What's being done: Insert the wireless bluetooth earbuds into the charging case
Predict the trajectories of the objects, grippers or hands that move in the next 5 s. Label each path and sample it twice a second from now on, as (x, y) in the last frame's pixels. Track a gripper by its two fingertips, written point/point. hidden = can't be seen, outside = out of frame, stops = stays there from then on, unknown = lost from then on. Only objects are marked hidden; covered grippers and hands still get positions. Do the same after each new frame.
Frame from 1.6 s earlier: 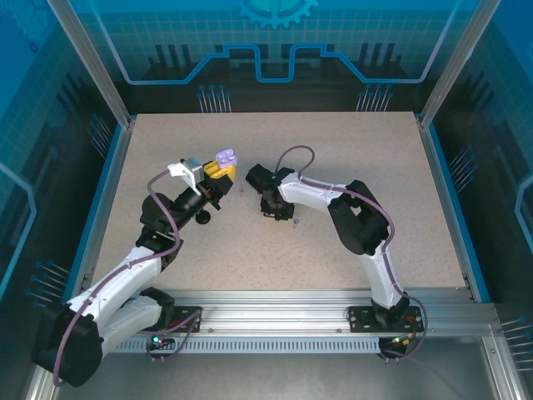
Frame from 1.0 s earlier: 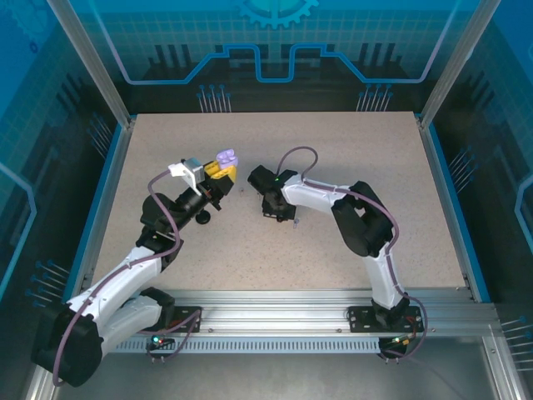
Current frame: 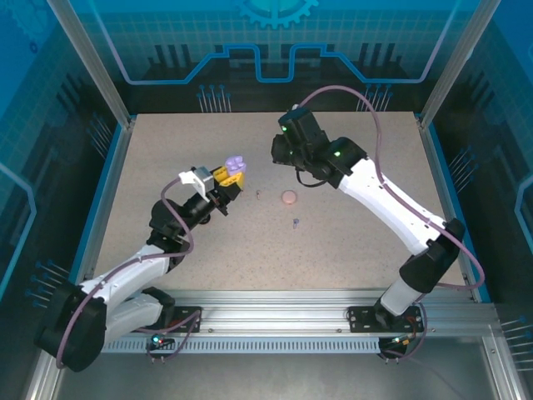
purple charging case: (236, 166) (242, 161) (249, 157) (251, 155) (251, 156) (251, 156) (251, 156) (251, 157) (249, 159) (247, 161) (245, 162)
robot's left gripper: (237, 169)/(241, 173) (248, 165)/(252, 170) (252, 158)/(256, 163) (254, 158)/(258, 163) (254, 157)/(258, 163) (255, 159)/(258, 164) (255, 158)/(259, 164) (256, 159)/(259, 165) (256, 159)/(259, 165) (252, 164)/(255, 169) (245, 164)/(249, 170)
robot's right gripper: (278, 146)/(283, 147) (272, 130)/(277, 129) (252, 146)/(256, 143) (250, 148)/(253, 146) (250, 150)/(254, 148) (251, 149)/(254, 147) (250, 151)/(252, 149) (252, 157)/(253, 156) (246, 163)/(261, 151) (295, 145)/(320, 140) (295, 185)/(317, 190)

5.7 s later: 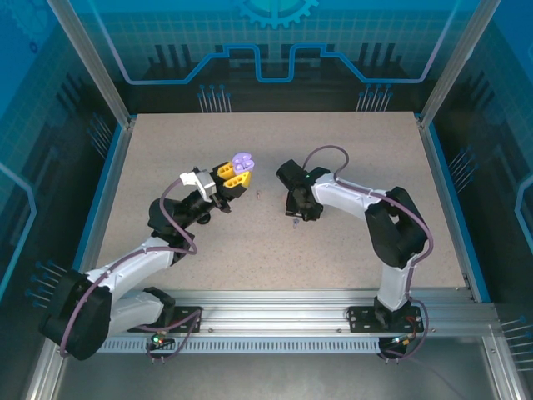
purple charging case: (242, 163) (242, 163) (242, 163) (243, 163) (243, 163) (243, 163) (245, 164) (248, 165) (254, 167) stops
purple earbud: (247, 164) (247, 164) (247, 164) (247, 164) (247, 164) (247, 164) (249, 165) (252, 166) (258, 168) (259, 168) hidden
robot's left gripper: (244, 165)/(248, 171) (244, 165)/(248, 171) (244, 165)/(248, 171) (245, 166)/(249, 172) (245, 166)/(249, 172) (245, 166)/(249, 172) (246, 165)/(249, 171) (250, 167)/(254, 173) (256, 170)/(259, 176) stops
robot's right gripper: (295, 213)/(307, 215) (293, 215)/(304, 218) (293, 218)/(303, 220) (290, 219)/(300, 221) (291, 221)/(299, 222) (293, 221)/(298, 221) (295, 209)/(299, 210) (291, 165)/(296, 166) (277, 153)/(282, 153) (266, 155)/(272, 155) (256, 158)/(261, 157)

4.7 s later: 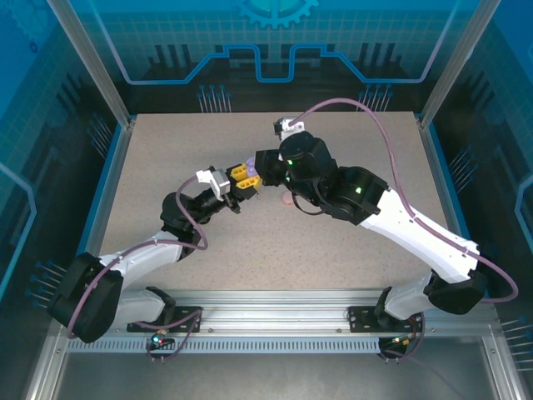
robot's right gripper: (260, 155)/(266, 155) (256, 158)/(262, 157) (257, 163)/(263, 162) (263, 160)/(268, 159) (259, 157)/(264, 156) (256, 156)/(261, 155) (259, 159)/(263, 159) (259, 160)/(263, 159) (254, 161)/(264, 160) (251, 160)/(274, 159) (258, 150)/(287, 150)

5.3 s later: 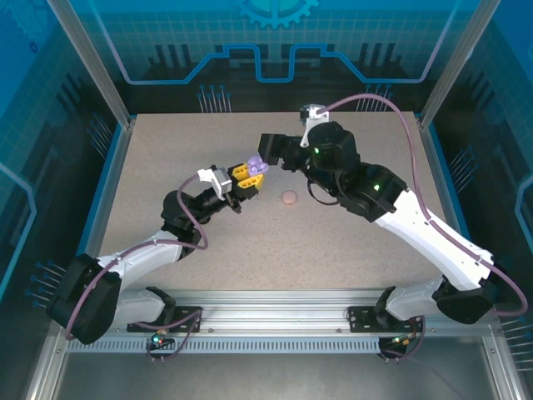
purple charging case: (257, 166) (257, 172) (260, 178) (261, 182) (261, 183) (260, 184) (257, 197) (254, 212) (252, 222) stops
purple earbud: (261, 168) (261, 173) (265, 180) hidden hidden hidden hidden hidden hidden hidden hidden
purple earbud: (254, 169) (254, 175) (257, 182) hidden hidden hidden hidden hidden hidden hidden hidden
robot's left gripper: (259, 169)/(262, 174) (258, 174)/(262, 180) (262, 182)/(265, 188) (263, 183)/(266, 190) (263, 182)/(266, 188) (262, 182)/(265, 188) (254, 194)/(258, 198) (249, 215)/(253, 216) (254, 228)/(258, 228) (252, 230)/(256, 230) (250, 234)/(254, 234)
robot's right gripper: (265, 138)/(295, 139) (266, 134)/(295, 136) (258, 140)/(278, 141) (258, 152)/(266, 152) (258, 165)/(264, 165) (271, 162)/(285, 162) (293, 183)/(314, 185) (298, 202)/(319, 206) (299, 205)/(319, 209) (302, 208)/(322, 213) (303, 208)/(323, 213)

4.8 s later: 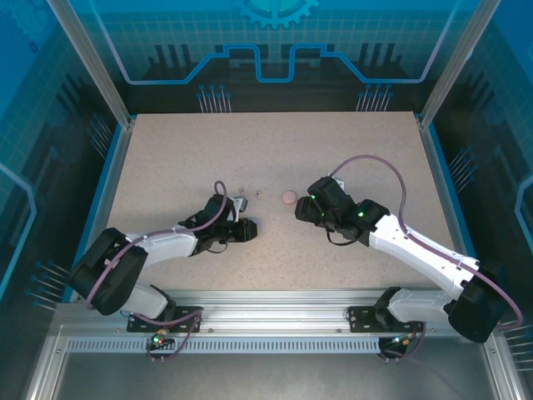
robot's left gripper: (252, 230)/(256, 230) (248, 233)/(253, 233) (238, 230)/(248, 231) (232, 210)/(245, 211) (218, 182)/(246, 186) (196, 157)/(229, 155) (188, 154)/(221, 151) (185, 159)/(216, 153) (192, 158)/(222, 152) (197, 159)/(226, 153) (200, 159)/(229, 154)
robot's right gripper: (302, 208)/(323, 213) (304, 209)/(325, 214) (304, 208)/(327, 213) (304, 205)/(328, 210) (303, 202)/(327, 206) (302, 195)/(327, 200) (292, 188)/(316, 191) (279, 189)/(303, 189) (276, 192)/(298, 190) (281, 197)/(301, 195) (281, 198)/(297, 197)

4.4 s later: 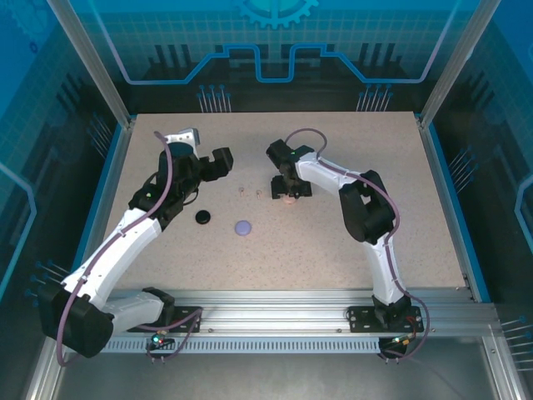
pink charging case: (289, 197) (290, 197) (290, 197) (291, 181) (282, 166) (270, 169) (266, 166) (265, 164) (264, 163) (265, 162) (267, 158)
robot's left gripper: (196, 159)/(225, 153) (199, 159)/(228, 154) (204, 163)/(232, 158) (229, 177)/(251, 173) (245, 175)/(261, 173) (254, 173)/(266, 172) (257, 171)/(266, 170) (258, 169)/(267, 169) (261, 166)/(267, 166) stops
robot's right gripper: (280, 196)/(301, 195) (280, 197)/(298, 196) (283, 198)/(295, 198) (284, 180)/(296, 183) (279, 160)/(288, 169) (267, 162)/(275, 173) (263, 158)/(270, 170) (262, 158)/(269, 169) (261, 157)/(268, 168) (262, 156)/(271, 170) (283, 139)/(301, 157)

